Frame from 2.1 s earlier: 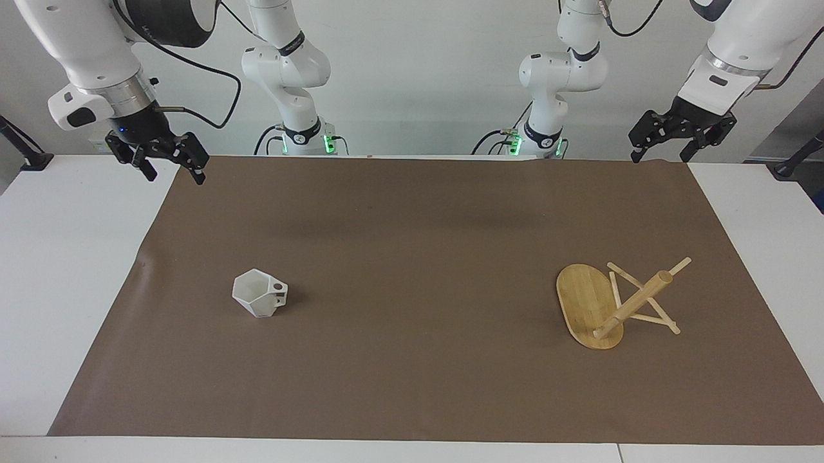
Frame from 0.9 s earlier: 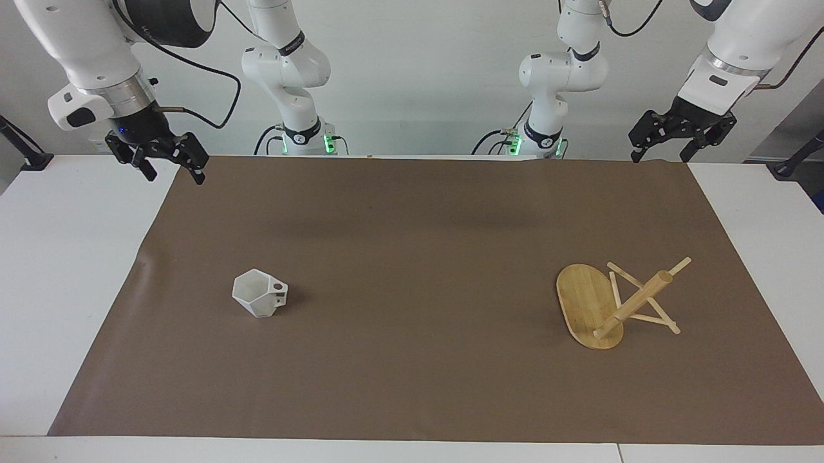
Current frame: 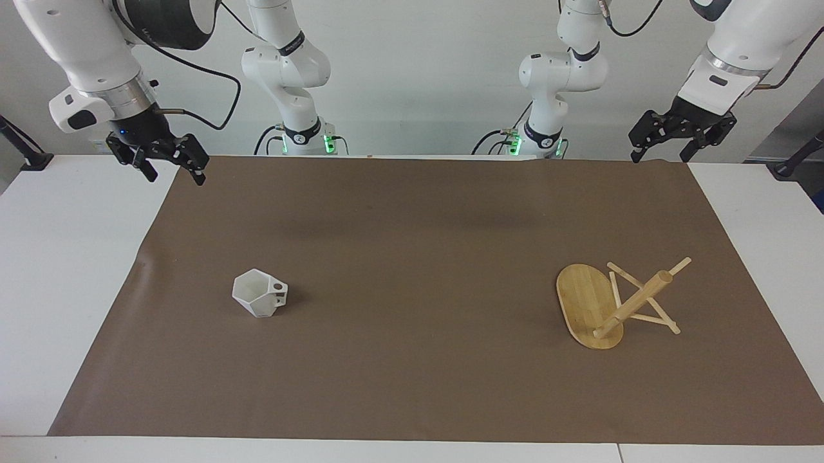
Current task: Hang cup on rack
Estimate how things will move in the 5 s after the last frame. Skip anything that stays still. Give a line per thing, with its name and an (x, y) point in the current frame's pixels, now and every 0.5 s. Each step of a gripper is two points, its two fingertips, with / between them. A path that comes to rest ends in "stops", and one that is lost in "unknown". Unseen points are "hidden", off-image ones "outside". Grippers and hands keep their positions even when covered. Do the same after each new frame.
white hexagonal cup: (259, 293) (259, 293) (259, 293) (259, 293) (259, 293) (259, 293) (258, 294) (258, 292) (287, 269) (380, 234) (483, 185)
left gripper: (152, 179)/(201, 183) (148, 188)/(197, 192) (151, 195)/(199, 200) (190, 257)/(234, 259) (204, 284)/(246, 286) (214, 291)/(247, 291) (233, 295)/(240, 293) (234, 291)/(241, 290) (262, 270)/(268, 267) (354, 240)/(359, 236) (456, 196)/(461, 192)

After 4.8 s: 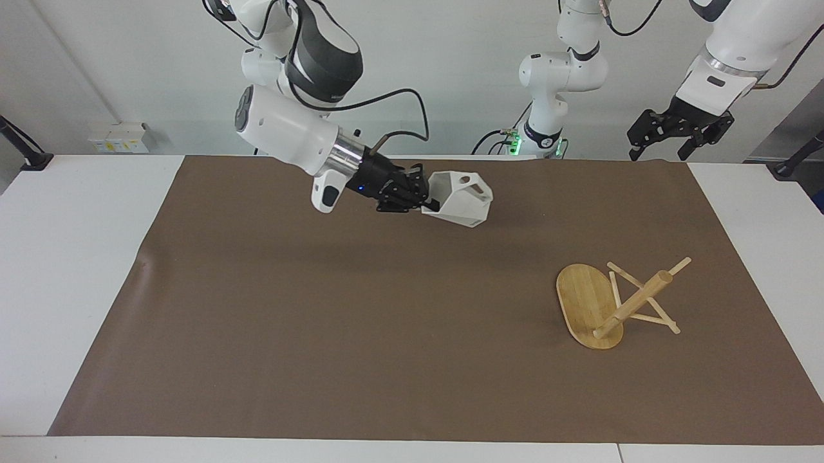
white hexagonal cup: (457, 198) (527, 162) (538, 158) (541, 159) (540, 160) (539, 161) (539, 161) (541, 160) (542, 159) (543, 161) (546, 178)
left gripper: (431, 208)/(436, 205) (498, 175)/(502, 170) (509, 171)/(513, 166) (512, 171)/(516, 165) (512, 172)/(516, 167) (512, 172)/(516, 167) (512, 172)/(516, 167) (513, 171)/(517, 166) (514, 172)/(518, 166) (502, 182)/(525, 162) (492, 186)/(524, 160)
right gripper: (633, 159)/(682, 159) (628, 157)/(673, 155) (634, 175)/(643, 171) (619, 191)/(608, 166) (600, 196)/(584, 155) (582, 195)/(569, 148) (561, 191)/(557, 143) (555, 188)/(556, 141) (555, 188)/(556, 140) (557, 189)/(557, 141) (566, 202)/(560, 155)

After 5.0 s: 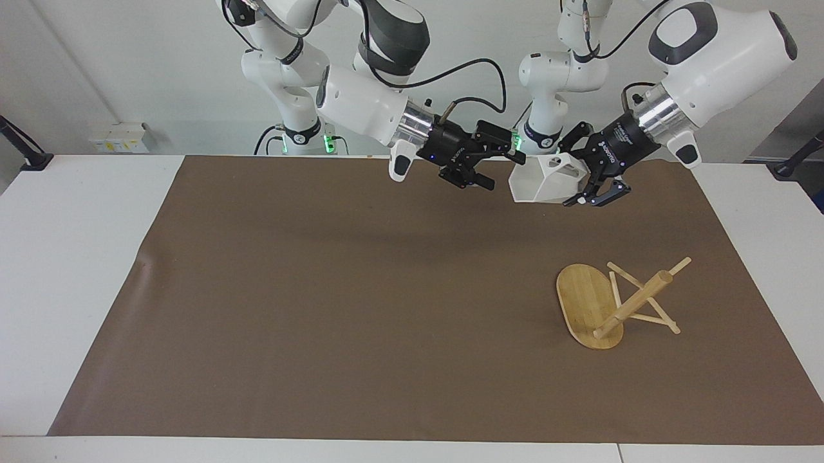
white hexagonal cup: (546, 179) (562, 216) (571, 245) (577, 267) (585, 277) (588, 279) (587, 279) (589, 279) (597, 280) (611, 282) (613, 283)
left gripper: (492, 186)/(524, 159) (436, 230)/(474, 207) (345, 262)/(387, 243) (258, 260)/(305, 246) (220, 240)/(267, 230) (203, 216)/(251, 208) (188, 196)/(236, 190) (173, 190)/(222, 186) (165, 187)/(214, 186) stops
right gripper: (566, 203)/(560, 156) (588, 225)/(566, 192) (598, 244)/(565, 223) (604, 258)/(565, 246) (612, 265)/(568, 258) (615, 266)/(570, 260) (614, 266)/(569, 260) (616, 266)/(571, 260) (622, 266)/(576, 261) (632, 266)/(584, 265) (633, 266)/(585, 266)

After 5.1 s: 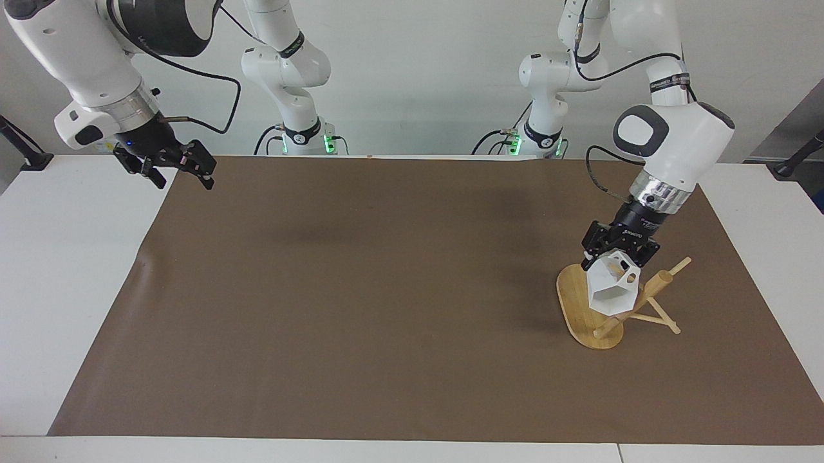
white hexagonal cup: (613, 283) (615, 303) stops
right gripper: (633, 266)/(586, 266) (624, 269)/(582, 263) (625, 264)/(584, 253) (629, 238)/(596, 208) (622, 218)/(611, 191) (619, 199)/(621, 189) (618, 193)/(649, 186) (617, 174)/(660, 174) (635, 172)/(684, 173) (634, 177)/(683, 178) (633, 179)/(681, 180)

